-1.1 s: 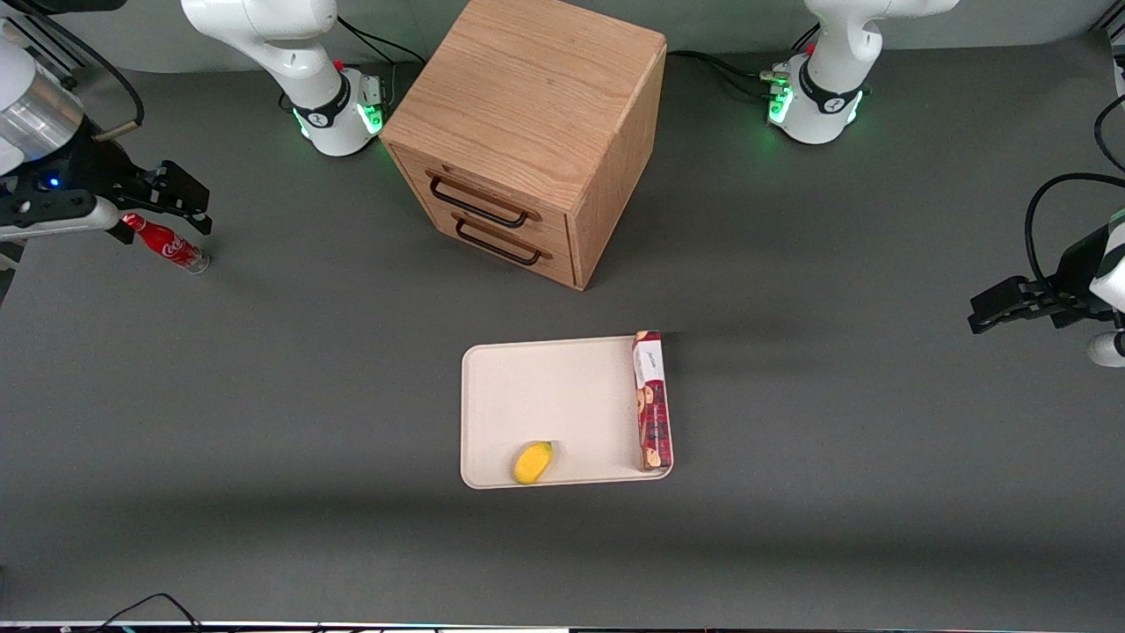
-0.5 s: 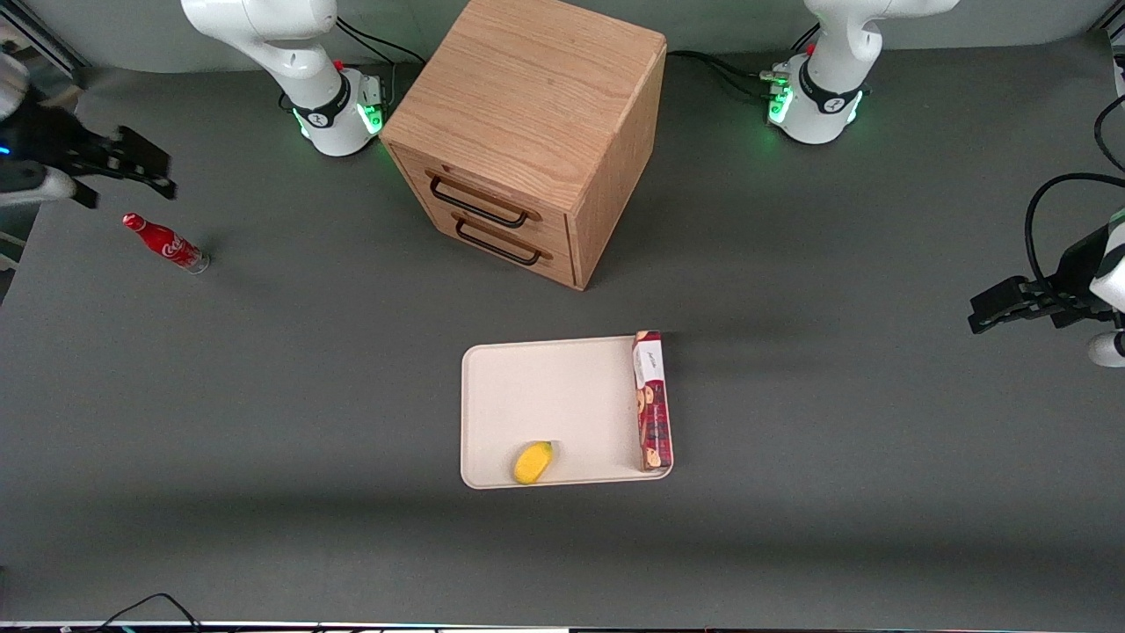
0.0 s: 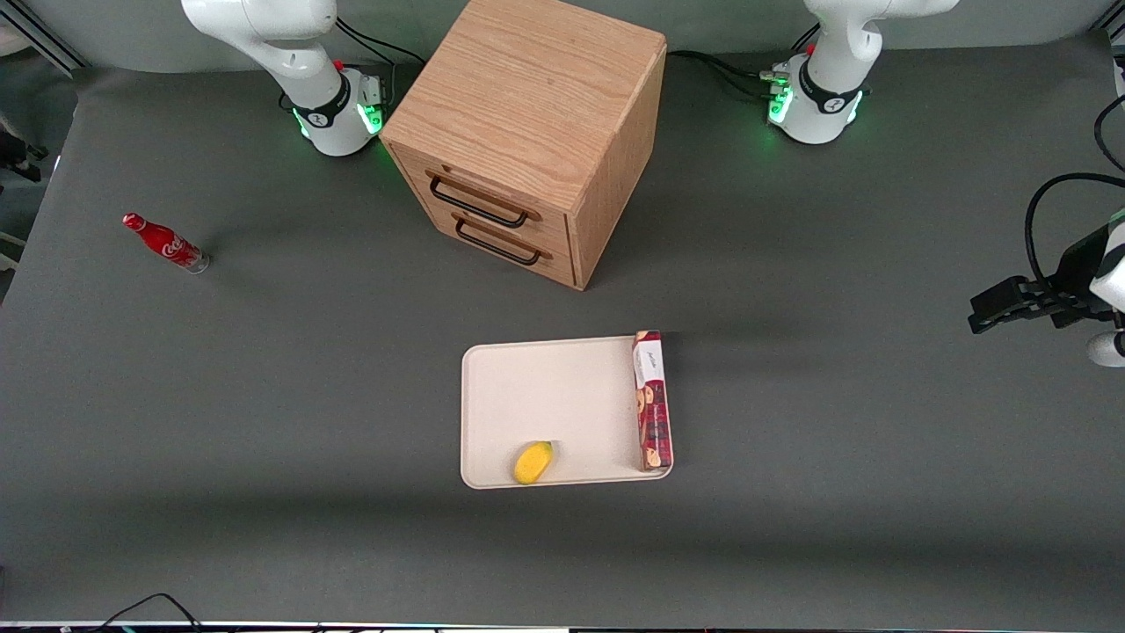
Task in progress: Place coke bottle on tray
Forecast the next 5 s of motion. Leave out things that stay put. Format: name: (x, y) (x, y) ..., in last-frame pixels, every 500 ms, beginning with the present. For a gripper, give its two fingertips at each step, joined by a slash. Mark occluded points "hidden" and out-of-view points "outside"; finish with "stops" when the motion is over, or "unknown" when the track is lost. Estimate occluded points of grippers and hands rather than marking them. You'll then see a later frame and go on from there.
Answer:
red coke bottle: (171, 244) (171, 244) (171, 244) (171, 244) (171, 246) (138, 239) (114, 226) (195, 258) (330, 322) (466, 386) (496, 394)
gripper: outside/(38, 178) (89, 249)/(139, 234) (109, 245)/(157, 232) (118, 235)/(159, 225) (135, 234)/(151, 229) (113, 228)/(130, 222) (26, 200)/(50, 191) (211, 234)/(237, 227) (405, 348)/(427, 350) (473, 383)/(491, 387) (464, 379)/(498, 386)

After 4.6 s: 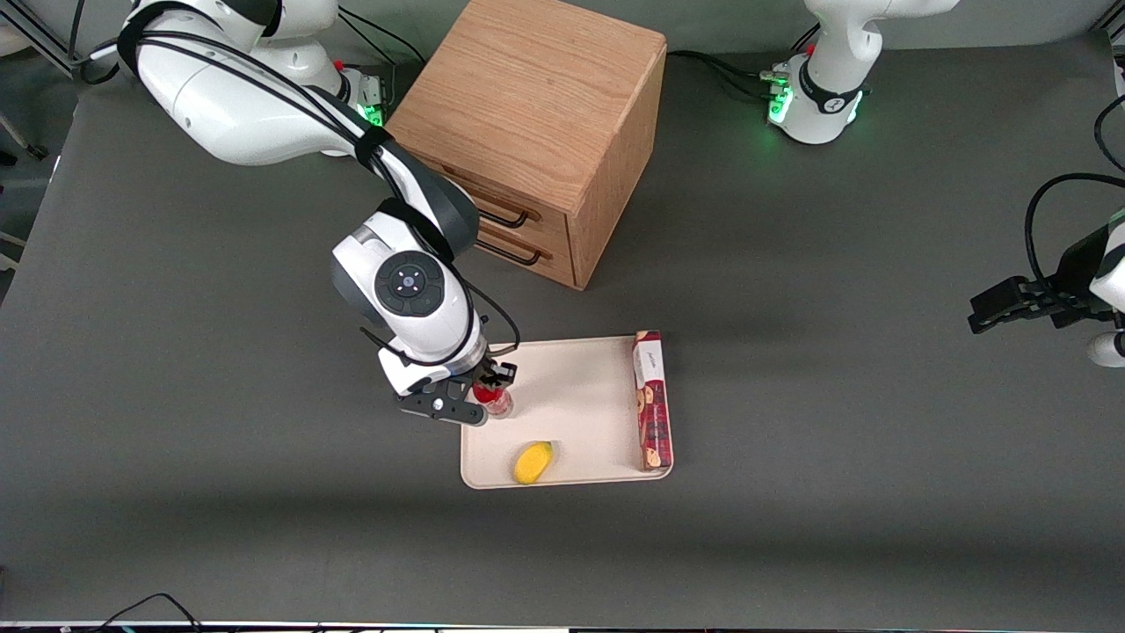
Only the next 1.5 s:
gripper: (473, 382)/(491, 385) (457, 379)/(498, 388) (341, 320)/(409, 328) (81, 184)/(161, 184)

